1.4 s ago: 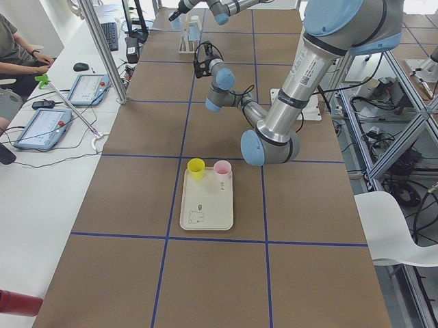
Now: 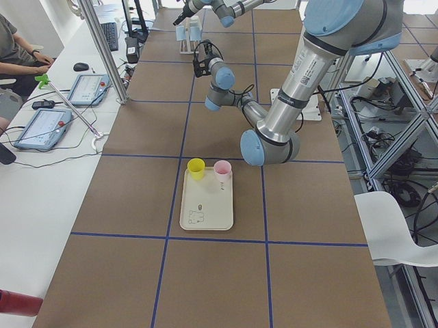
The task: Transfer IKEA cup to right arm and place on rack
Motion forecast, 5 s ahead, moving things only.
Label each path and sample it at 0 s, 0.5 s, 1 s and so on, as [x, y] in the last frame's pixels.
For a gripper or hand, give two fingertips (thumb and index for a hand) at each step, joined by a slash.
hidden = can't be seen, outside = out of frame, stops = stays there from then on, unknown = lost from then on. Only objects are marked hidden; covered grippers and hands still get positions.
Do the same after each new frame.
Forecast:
robot's left gripper: [206, 57]/[204, 43] [198, 69]/[198, 55] [171, 101]/[177, 87] [146, 137]/[157, 125] [157, 167]/[167, 154] [172, 178]/[180, 164] [193, 176]/[201, 161] [198, 178]/[205, 163] [196, 178]/[203, 164] [192, 175]/[198, 162] [189, 176]/[194, 165]
robot's right gripper: [175, 25]/[181, 19] [176, 25]/[181, 19] [183, 27]/[188, 21] [189, 32]/[193, 27] [196, 34]/[199, 30] [199, 37]/[202, 34] stops

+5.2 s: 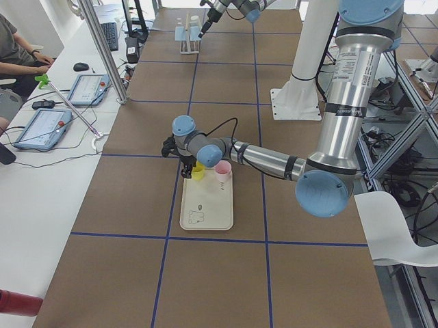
yellow cup: [196, 169] [192, 155] [187, 140] [182, 125] [184, 90] [187, 72] [191, 59] [204, 50] [207, 48] [209, 45] [212, 43]
robot's left gripper: [189, 177]/[194, 167] [191, 176]/[193, 170] [189, 165]/[190, 165] [180, 131]/[180, 131] [186, 91]/[186, 91] [188, 76]/[188, 76] [192, 67]/[192, 67] [205, 59]/[205, 59] [211, 56]/[211, 56] [212, 53]/[212, 52] [213, 52]/[213, 52]
robot's right gripper: [200, 38]/[203, 35] [200, 38]/[203, 35] [200, 38]/[203, 35] [201, 41]/[204, 39] [204, 46]/[209, 47] [211, 40]/[218, 47] [214, 33]/[223, 44] [210, 32]/[221, 44] stops

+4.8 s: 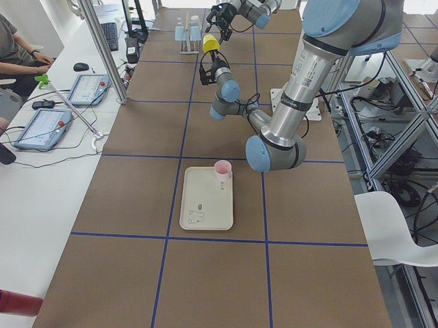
yellow cup: [211, 44] [213, 42] [215, 41] [216, 40] [215, 40] [209, 35] [203, 30] [196, 24] [190, 18] [183, 12] [177, 10]
robot's left gripper: [212, 53]/[212, 52] [215, 52]/[215, 52] [217, 51]/[217, 50] [217, 49]/[217, 49] [218, 51]/[217, 48] [216, 59]/[215, 43] [210, 61]/[209, 44] [196, 63]/[200, 45] [182, 56]/[189, 38] [178, 57]/[184, 38] [175, 66]/[181, 48]
robot's right gripper: [207, 33]/[218, 45] [207, 34]/[218, 46] [207, 34]/[218, 46] [207, 35]/[217, 46] [207, 36]/[215, 45] [204, 33]/[212, 42] [200, 29]/[207, 37] [192, 22]/[199, 29] [182, 11]/[189, 17] [177, 7]/[183, 12] [171, 6]/[176, 6]

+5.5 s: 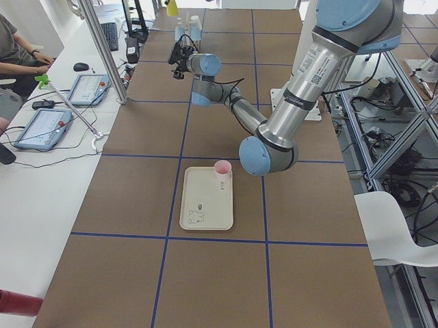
yellow cup: [172, 8] [174, 10] [176, 13] [178, 15] [178, 19] [179, 22] [179, 25] stops
robot's left gripper: [173, 71]/[180, 53] [173, 71]/[180, 54] [174, 70]/[180, 53] [174, 70]/[181, 52] [174, 69]/[181, 52] [174, 69]/[181, 52] [174, 70]/[181, 52] [165, 78]/[173, 62] [152, 103]/[164, 90] [171, 139]/[182, 126] [189, 165]/[197, 150]
robot's right gripper: [167, 5]/[171, 2] [167, 6]/[170, 2] [169, 11]/[172, 6] [172, 15]/[175, 10] [173, 17]/[176, 12] [175, 19]/[178, 14] [175, 21]/[179, 15] [173, 21]/[177, 15] [175, 25]/[180, 21] [179, 28]/[184, 25] [183, 30]/[188, 27]

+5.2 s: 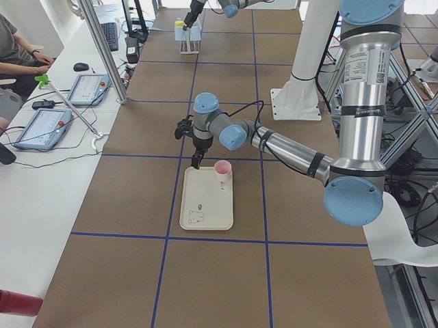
pink cup: [222, 171] [224, 171] [225, 170] [220, 155] [209, 123] [197, 91] [205, 63] [211, 44] [215, 35] stops
robot's left gripper: [196, 168]/[204, 153] [216, 177]/[223, 162] [223, 181]/[228, 168] [223, 173]/[223, 173] [204, 149]/[204, 149] [199, 99]/[199, 99] [206, 69]/[206, 68] [215, 50]/[215, 49] [218, 42]/[218, 42] stops
robot's right gripper: [185, 31]/[190, 29] [187, 33]/[192, 31] [188, 33]/[193, 31] [188, 33]/[193, 31] [190, 34]/[195, 33] [196, 41]/[203, 43] [199, 33]/[208, 41] [200, 28]/[212, 39] [200, 28]/[212, 40] [201, 28]/[213, 40] [204, 28]/[216, 39]

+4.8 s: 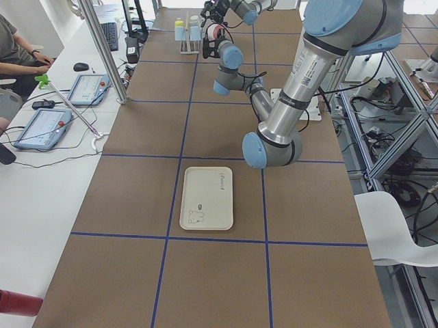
pink cup: [215, 32] [215, 31] [215, 31] [215, 30] [215, 30] [204, 26] [191, 20] [178, 14] [169, 10] [167, 9] [171, 11]
hand on the right: [49, 64]/[53, 64] [49, 64]/[53, 64] [49, 64]/[53, 64] [48, 64]/[53, 64] [48, 64]/[53, 65] [50, 63]/[55, 62] [52, 61]/[57, 59] stops
robot's left gripper: [217, 40]/[217, 39] [217, 39]/[218, 38] [218, 37]/[218, 37] [217, 38]/[218, 37] [218, 38]/[218, 37] [215, 47]/[216, 31] [199, 59]/[201, 40] [168, 81]/[174, 64] [156, 100]/[166, 86] [154, 113]/[165, 100] [154, 114]/[165, 100]
robot's right gripper: [203, 28]/[215, 39] [205, 27]/[217, 39] [206, 28]/[217, 39] [207, 28]/[218, 38] [207, 30]/[216, 38] [203, 28]/[211, 36] [187, 22]/[193, 26] [171, 13]/[176, 12] [160, 7]/[165, 2] [159, 8]/[164, 4] [164, 8]/[169, 6]

